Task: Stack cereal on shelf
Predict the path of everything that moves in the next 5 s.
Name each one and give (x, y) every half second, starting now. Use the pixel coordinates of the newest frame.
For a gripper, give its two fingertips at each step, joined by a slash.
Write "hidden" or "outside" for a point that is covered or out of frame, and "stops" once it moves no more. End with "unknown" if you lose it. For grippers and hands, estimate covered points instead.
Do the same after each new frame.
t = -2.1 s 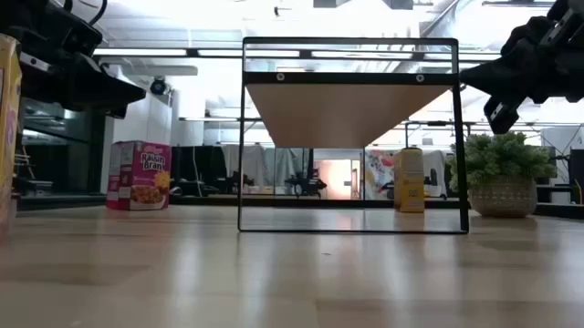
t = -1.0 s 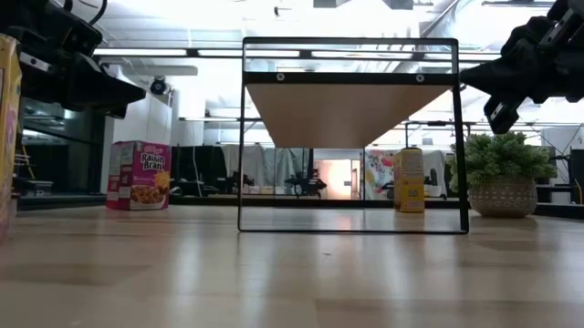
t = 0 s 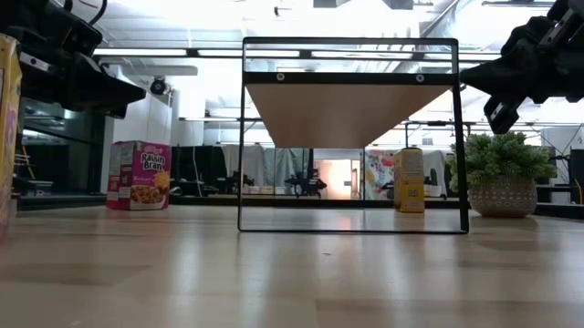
robot's left gripper: (142, 96)/(142, 96) (142, 96)/(142, 96) (142, 97)/(142, 96) (142, 96)/(142, 96) (142, 97)/(142, 96) (142, 96)/(142, 96) (142, 96)/(142, 96) (144, 90)/(143, 90) (145, 85)/(144, 85) (153, 75)/(153, 75) (165, 20)/outside

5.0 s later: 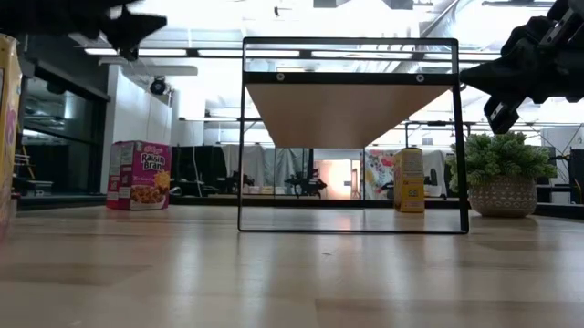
yellow cereal box with pink print: (5, 138) (5, 138) (5, 138) (5, 138) (18, 120) (48, 76) (78, 33) (150, 53) (222, 73) (294, 94) hidden
robot's left gripper: (165, 20)/outside outside outside (39, 39)/outside (40, 114)/outside (10, 124)/outside outside outside (287, 86)/(293, 84) (289, 91)/(293, 88) (290, 95)/(294, 92)

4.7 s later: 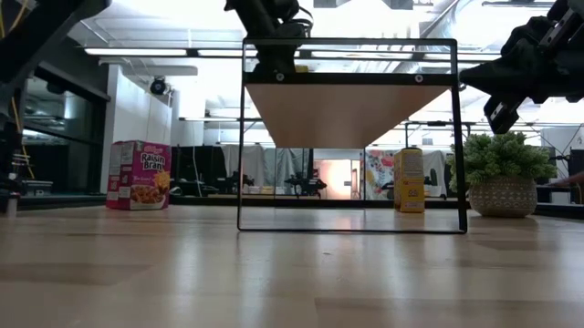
robot's left gripper: (290, 92)/(294, 88) (290, 96)/(294, 92) (292, 95)/(299, 90) (295, 61)/(302, 54) (274, 81)/(274, 81) (261, 98)/(261, 98) (281, 114)/(281, 114) (284, 114)/(284, 114) (288, 115)/(288, 115) (271, 98)/(271, 98) (277, 118)/(277, 118)

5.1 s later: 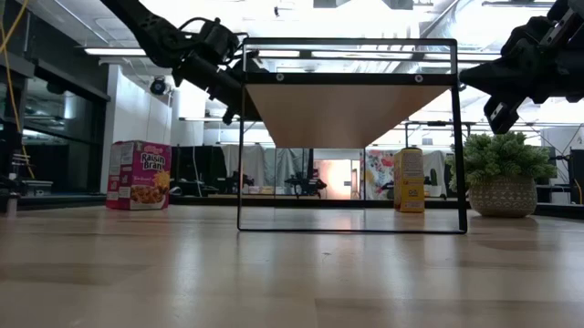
robot's left gripper: (277, 119)/(277, 119) (282, 118)/(282, 118) (286, 122)/(286, 122) (265, 103)/(265, 103) (256, 43)/(256, 43) (250, 21)/(250, 21) (244, 46)/(244, 46) (241, 51)/(241, 51) stops
robot's right gripper: (462, 77)/(462, 77) (462, 77)/(462, 77) (462, 77)/(462, 77) (462, 77)/(462, 77) (459, 78)/(459, 78) (465, 7)/(465, 7) (410, 8)/(410, 8) (400, 35)/(404, 37) (415, 97)/(444, 101) (387, 136)/(416, 136) (392, 154)/(422, 153)

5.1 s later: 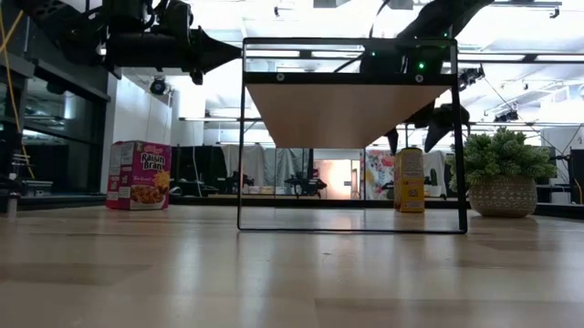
yellow cereal box with white label: (409, 180) (409, 180) (411, 180) (405, 149) (395, 108) hidden hidden hidden hidden hidden hidden
robot's right gripper: (393, 155)/(423, 153) (395, 156)/(424, 156) (401, 158)/(419, 158) (404, 146)/(418, 146) (382, 70)/(394, 74) (345, 64)/(358, 66) (337, 84)/(350, 85) (333, 83)/(345, 85) (330, 81)/(343, 82) (324, 77)/(345, 80) (340, 52)/(359, 54)

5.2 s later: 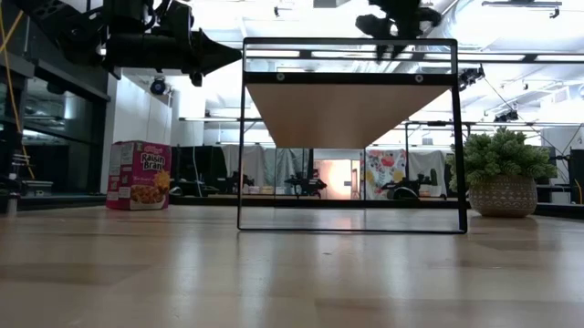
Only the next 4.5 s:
robot's right gripper: (378, 64)/(391, 62) (377, 92)/(378, 92) (354, 112)/(354, 112) (348, 112)/(348, 112) (347, 112)/(347, 112) (345, 111)/(345, 111) (350, 119)/(350, 119) (344, 113)/(344, 113) (348, 114)/(348, 114) (341, 122)/(341, 122)

